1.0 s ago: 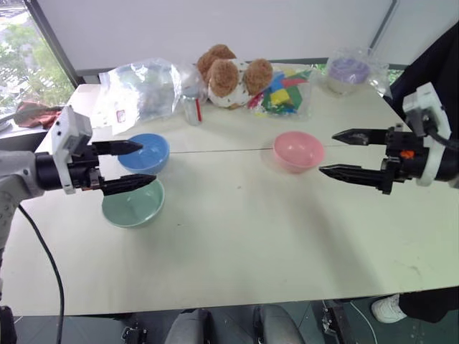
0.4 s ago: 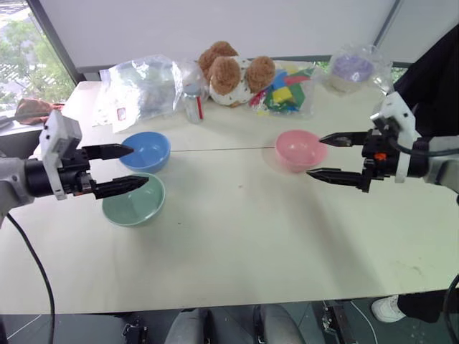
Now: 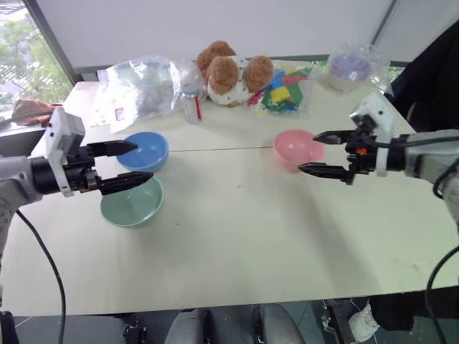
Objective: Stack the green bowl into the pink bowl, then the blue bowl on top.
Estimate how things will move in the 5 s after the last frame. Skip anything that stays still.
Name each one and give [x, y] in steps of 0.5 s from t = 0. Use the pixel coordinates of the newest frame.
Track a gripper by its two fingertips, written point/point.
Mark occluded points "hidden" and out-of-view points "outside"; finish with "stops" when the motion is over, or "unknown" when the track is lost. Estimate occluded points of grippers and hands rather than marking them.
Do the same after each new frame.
pink bowl: [298, 150] [298, 150] [288, 147] [246, 173] [240, 181] [239, 183] [240, 184] [242, 184] stops
green bowl: [133, 201] [133, 201] [128, 201] [128, 201] [128, 201] [128, 201] [145, 196] [185, 182] [226, 168] [239, 172] [242, 179]
left gripper: [138, 146]/[154, 174] [144, 123]/[156, 153] [134, 113]/[148, 144] [132, 114]/[146, 145] [126, 145]/[134, 178] [115, 191]/[115, 229] [135, 204]/[134, 239] [173, 192]/[175, 219] [211, 180]/[217, 198] [212, 159]/[215, 182] [193, 126]/[191, 161]
right gripper: [312, 138]/[298, 167] [289, 153]/[276, 173] [281, 151]/[272, 163] [246, 185]/[241, 197] [246, 178]/[248, 198] [267, 152]/[268, 184] [281, 145]/[279, 182] [290, 145]/[286, 180] [299, 144]/[293, 179] stops

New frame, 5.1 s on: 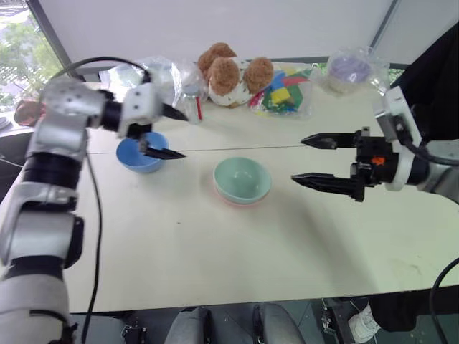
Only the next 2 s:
blue bowl: [143, 152] [141, 149] [172, 142] [238, 142] [250, 178]
left gripper: [189, 120]/[186, 156] [155, 147]/[158, 164] [172, 157]/[175, 164] [227, 157]/[228, 166] [241, 183]/[235, 194]
right gripper: [300, 141]/[290, 177] [295, 142]/[287, 177] [301, 141]/[292, 176] [320, 142]/[307, 176] [328, 147]/[313, 180]

